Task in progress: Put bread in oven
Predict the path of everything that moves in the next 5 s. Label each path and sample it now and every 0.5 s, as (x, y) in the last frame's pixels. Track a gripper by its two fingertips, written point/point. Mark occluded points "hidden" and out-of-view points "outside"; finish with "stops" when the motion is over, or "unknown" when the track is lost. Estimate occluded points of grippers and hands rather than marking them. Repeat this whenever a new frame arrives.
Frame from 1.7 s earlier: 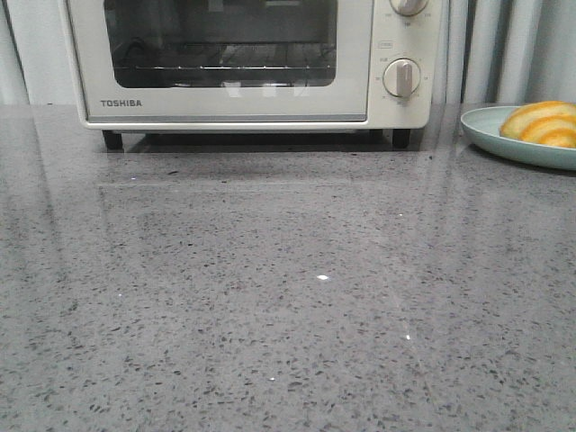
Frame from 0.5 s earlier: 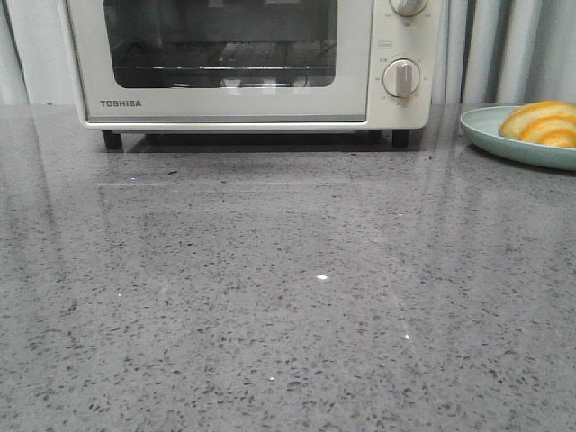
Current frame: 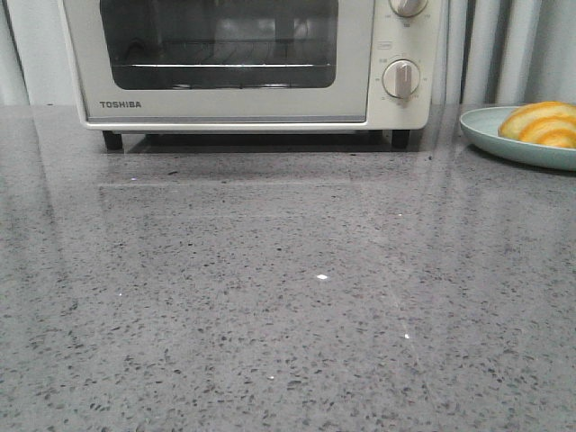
toaster oven door: (220, 58) (212, 58) (203, 158) stops
left gripper: outside (148, 10)/(133, 5) (112, 206)/(115, 186) outside outside outside outside outside outside outside outside

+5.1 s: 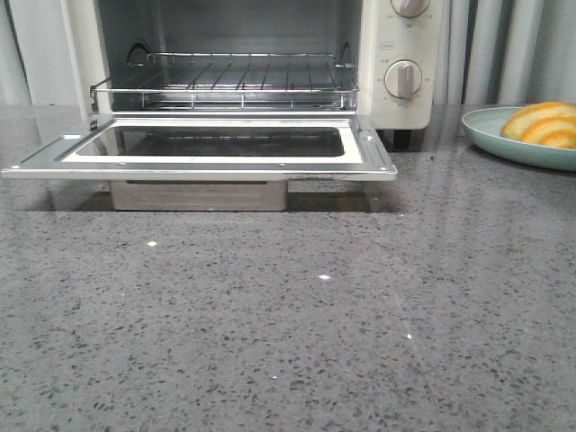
golden croissant: (546, 127) (546, 127) hidden hidden hidden hidden (232, 24) (236, 58) stops
right gripper: outside (528, 50)/(574, 45) outside outside outside outside (247, 33)/(258, 25) (248, 68)/(258, 56) (238, 47)/(293, 15) outside outside

